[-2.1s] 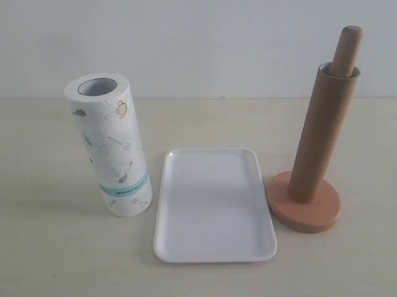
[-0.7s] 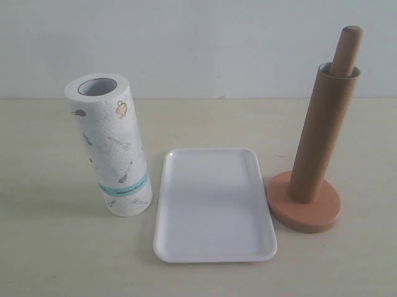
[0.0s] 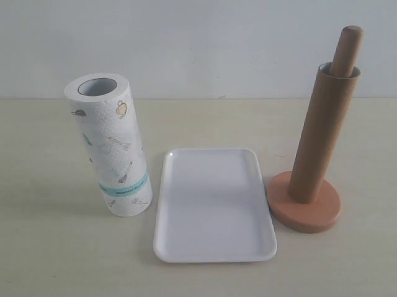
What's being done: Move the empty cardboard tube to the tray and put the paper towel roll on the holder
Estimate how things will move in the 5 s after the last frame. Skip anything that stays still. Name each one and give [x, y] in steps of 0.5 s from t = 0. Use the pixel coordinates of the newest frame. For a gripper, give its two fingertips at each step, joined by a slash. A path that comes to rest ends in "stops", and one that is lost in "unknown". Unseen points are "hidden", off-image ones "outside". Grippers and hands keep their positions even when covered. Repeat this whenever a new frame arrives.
brown cardboard tube: [323, 132] [323, 132] [322, 132] [320, 133] [318, 133] [319, 128] [340, 80] [336, 17] [263, 11] [202, 76] [244, 149]
robot's right gripper: outside outside [343, 146]/[349, 145] [313, 146]/[381, 143] [290, 132]/[353, 119] [305, 121]/[340, 114] [339, 28]/[382, 22] outside outside outside [223, 125]/[261, 126]

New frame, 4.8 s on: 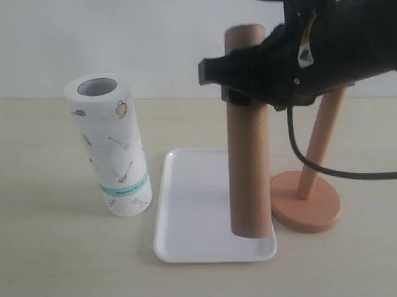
brown cardboard tube: [248, 131] [239, 176] [228, 193] [226, 204] [229, 209] [232, 213] stops
robot's right gripper: [223, 96]/[263, 97] [208, 131]/[243, 132] [198, 148]/[231, 147] [203, 160]/[232, 164] [200, 170]/[236, 175] [204, 151]/[242, 155] [225, 98]/[226, 98] [251, 7]/[252, 7] outside outside outside

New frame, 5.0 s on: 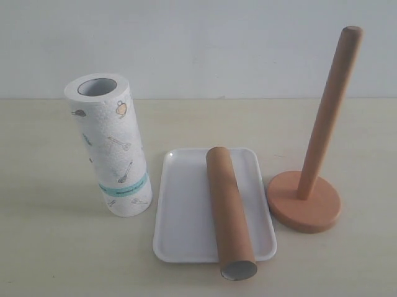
robot's left gripper: outside outside outside outside outside outside outside outside [50, 156]/[64, 164] [61, 136]/[109, 162] [87, 129]/[131, 156]

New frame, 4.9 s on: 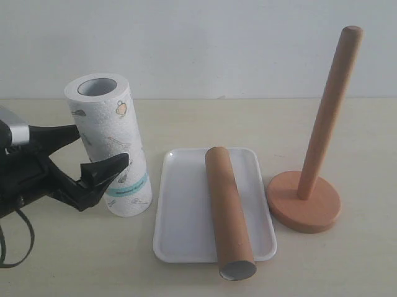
white printed paper towel roll: [112, 145] [112, 145] [110, 143] [93, 124] [65, 93] [37, 62] [125, 38] [245, 19] [324, 5] [358, 10] [353, 29]
robot's left gripper: [82, 131]/[127, 159] [103, 118]/[144, 139] [108, 115]/[145, 133] [116, 118]/[145, 133] [100, 81]/[134, 99] outside/[67, 3] outside outside outside outside outside

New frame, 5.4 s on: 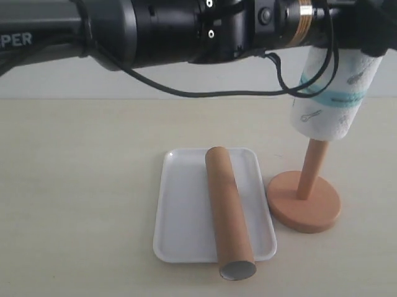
white printed paper towel roll: [344, 57] [341, 85] [319, 130] [320, 141] stops
wooden paper towel holder: [316, 148] [316, 148] [317, 157] [319, 160] stops
robot's left gripper: [355, 1]/outside [341, 55]/[394, 71] [315, 114]/[359, 135] [317, 116]/[360, 139] [319, 99]/[367, 129] [317, 97]/[364, 131] [291, 105]/[338, 140] [212, 116]/[222, 122] [191, 97]/[195, 99] [191, 97]/[195, 99] [71, 54]/[75, 56]

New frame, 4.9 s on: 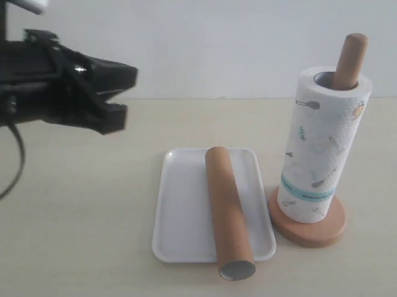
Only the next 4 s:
robot's left gripper: [125, 70]/[129, 72] outside outside outside outside outside stops

